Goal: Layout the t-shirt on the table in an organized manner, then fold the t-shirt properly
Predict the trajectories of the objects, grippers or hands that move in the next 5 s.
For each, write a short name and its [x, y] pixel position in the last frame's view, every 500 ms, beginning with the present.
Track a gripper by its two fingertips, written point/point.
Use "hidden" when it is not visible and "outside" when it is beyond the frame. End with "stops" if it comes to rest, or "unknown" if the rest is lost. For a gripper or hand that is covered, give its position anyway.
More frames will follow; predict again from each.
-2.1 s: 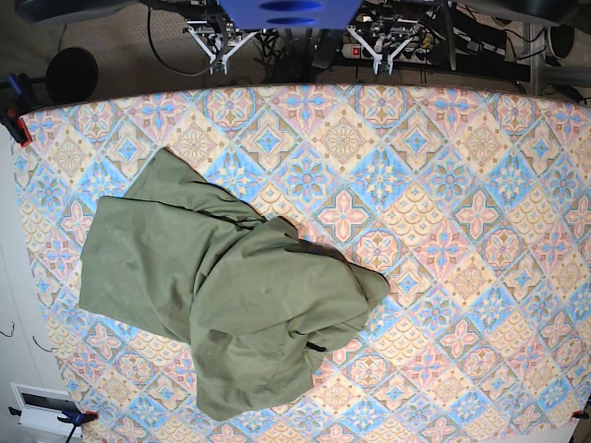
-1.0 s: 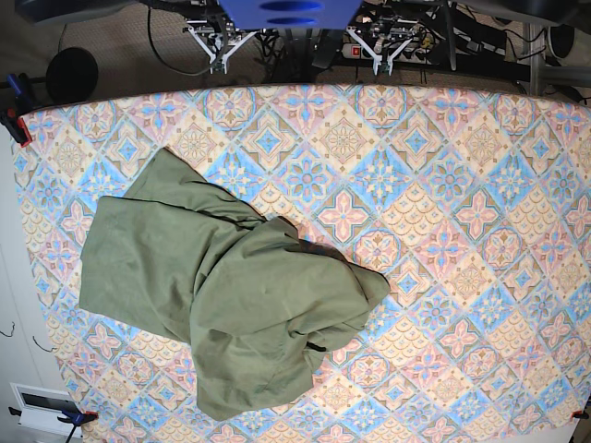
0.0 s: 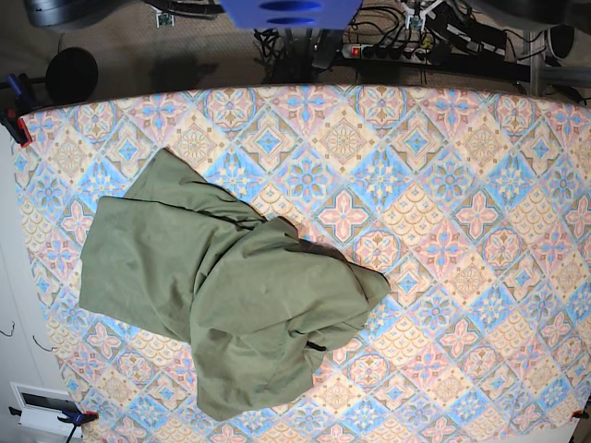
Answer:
green t-shirt: [227, 284] [227, 284] [227, 284] [227, 284] [227, 284] [227, 284] [227, 284] [227, 284] [227, 284] [227, 284] [273, 257]
robot's left gripper: outside [415, 14]/[414, 14] [411, 51]/[411, 51] [401, 100]/[400, 99] [392, 141]/[392, 141] [391, 146]/[390, 146] [388, 155]/[387, 155] [360, 215]/[341, 216] [308, 231]/[289, 231] [262, 233]/[259, 232] [378, 213]/[377, 213]
robot's right gripper: outside [118, 12]/[118, 12] [94, 63]/[94, 63] [126, 141]/[126, 141] [186, 240]/[180, 241] [238, 307]/[222, 314] [265, 308]/[246, 320] [243, 309]/[221, 318] [236, 310]/[214, 318] [234, 308]/[212, 317] [220, 312]/[198, 320]

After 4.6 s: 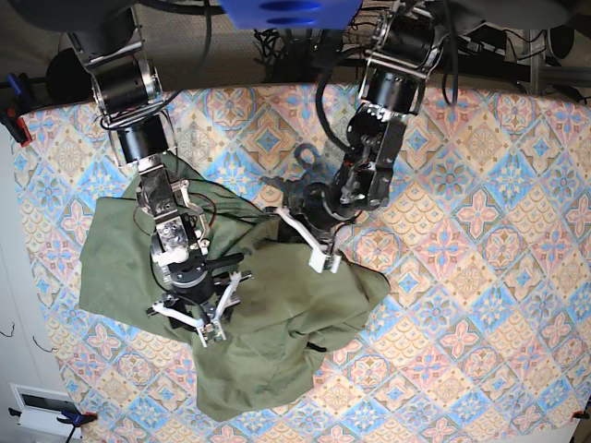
green t-shirt: [227, 284] [284, 250] [333, 226] [368, 218] [382, 215] [381, 216] [379, 217] [377, 218] [377, 218] [392, 224] [408, 231]
robot's left gripper: [278, 231]/[277, 231] [395, 216]/[393, 216] [436, 219]/[435, 219] [516, 234]/[515, 234] [525, 237]/[507, 246] [512, 221]/[494, 230] [504, 211]/[487, 220] [466, 211]/[444, 212] [386, 154]/[364, 148] [400, 151]/[396, 149] [489, 170]/[485, 168]
robot's right gripper: [223, 311]/[200, 319] [217, 309]/[195, 316] [227, 264]/[212, 274] [235, 276]/[220, 286] [275, 292]/[262, 307] [301, 296]/[288, 310] [303, 297]/[290, 309] [295, 285]/[284, 296] [295, 253]/[294, 255] [282, 237]/[281, 239] [269, 220]/[268, 221]

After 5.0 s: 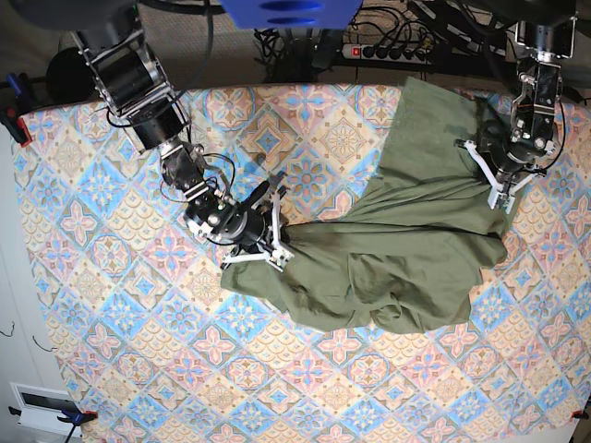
green t-shirt: [408, 231] [412, 239] [418, 241] [422, 241] [422, 241] [423, 241] [423, 241] [423, 241] [421, 241] [414, 243] [400, 247]
robot's left gripper: [489, 170]/[485, 168] [515, 220]/[510, 219] [502, 206]/[498, 206] [481, 192]/[477, 191] [481, 192]/[476, 191] [475, 192]/[470, 191] [475, 189]/[470, 189] [475, 189]/[470, 189] [475, 189]/[470, 189] [474, 189]/[470, 189] [471, 212]/[466, 211]
robot's right gripper: [269, 220]/[268, 221] [253, 172]/[253, 173] [267, 240]/[266, 241] [307, 254]/[301, 264] [303, 249]/[294, 266] [321, 255]/[313, 271] [315, 257]/[310, 266] [302, 259]/[296, 269] [296, 261]/[294, 264] [285, 298]/[284, 300] [250, 320]/[249, 322]

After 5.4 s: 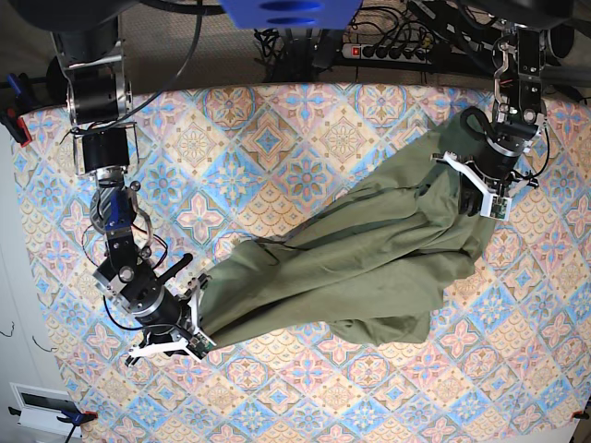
green t-shirt: [369, 256] [325, 259] [314, 258] [314, 258] [314, 258] [314, 258] [325, 260] [346, 267] [355, 270] stops
robot's left gripper: [468, 204]/[463, 203] [474, 174]/[465, 171] [470, 190]/[454, 194] [487, 178]/[471, 182] [467, 197]/[448, 194] [466, 189]/[448, 185] [500, 250]/[499, 250] [547, 314]/[546, 314] [570, 299]/[542, 304] [523, 187]/[496, 197] [498, 196]/[472, 208]
robot's right gripper: [191, 341]/[189, 343] [115, 332]/[114, 333] [115, 300]/[113, 301] [116, 310]/[115, 310] [117, 309]/[116, 310] [117, 309]/[116, 310] [117, 309]/[116, 310] [117, 309]/[116, 310] [118, 309]/[117, 310] [123, 293]/[122, 294] [123, 291]/[122, 292]

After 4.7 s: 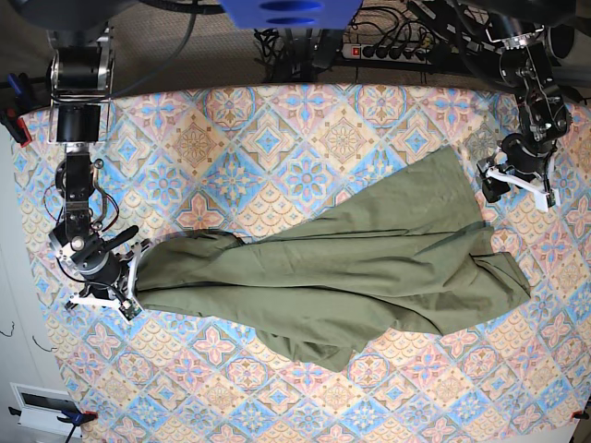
green t-shirt: [354, 269] [354, 269] [354, 269] [354, 268] [354, 268] [354, 268] [350, 274] [343, 286] [309, 323] [252, 352] [211, 335]
robot's left gripper: [511, 181]/[485, 192] [488, 197]/[464, 210] [458, 214]/[457, 215] [459, 199]/[454, 201] [474, 196]/[458, 205] [470, 211]/[462, 215] [459, 218]/[458, 218] [467, 307]/[466, 307] outside outside [516, 302]/[515, 302]
robot's right gripper: [123, 291]/[121, 292] [123, 292]/[122, 293] [123, 297]/[122, 298] [123, 297]/[122, 298] [123, 297]/[122, 298] [123, 297]/[122, 298] [123, 296]/[121, 297] [117, 311]/[116, 312] [75, 354]/[74, 355] [24, 405]/[22, 405] [43, 299]/[42, 300]

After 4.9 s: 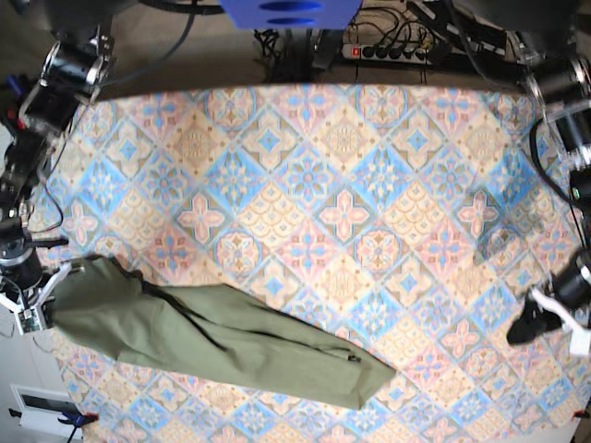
green t-shirt: [211, 337] [211, 328] [201, 309] [189, 288] [181, 274] [175, 264] [172, 263] [171, 264] [171, 264] [167, 260] [156, 240]
robot's left gripper: [519, 343]/[518, 343] [454, 296]/[454, 296] [371, 364]/[349, 367] [351, 363]/[328, 365] [353, 358]/[329, 361] [323, 324]/[299, 325] [326, 317]/[302, 320] [298, 281]/[296, 281] [305, 241]/[304, 241] [279, 302]/[278, 302] [293, 318]/[284, 317]
robot's right gripper: [41, 318]/[40, 318] [58, 260]/[56, 260] [75, 209]/[74, 209] [66, 148]/[65, 149] [18, 140]/[17, 141] [18, 122]/[16, 123] [10, 124]/[8, 125] [11, 130]/[10, 130] [4, 135]/[3, 136] [3, 131]/[2, 132] [1, 71]/outside

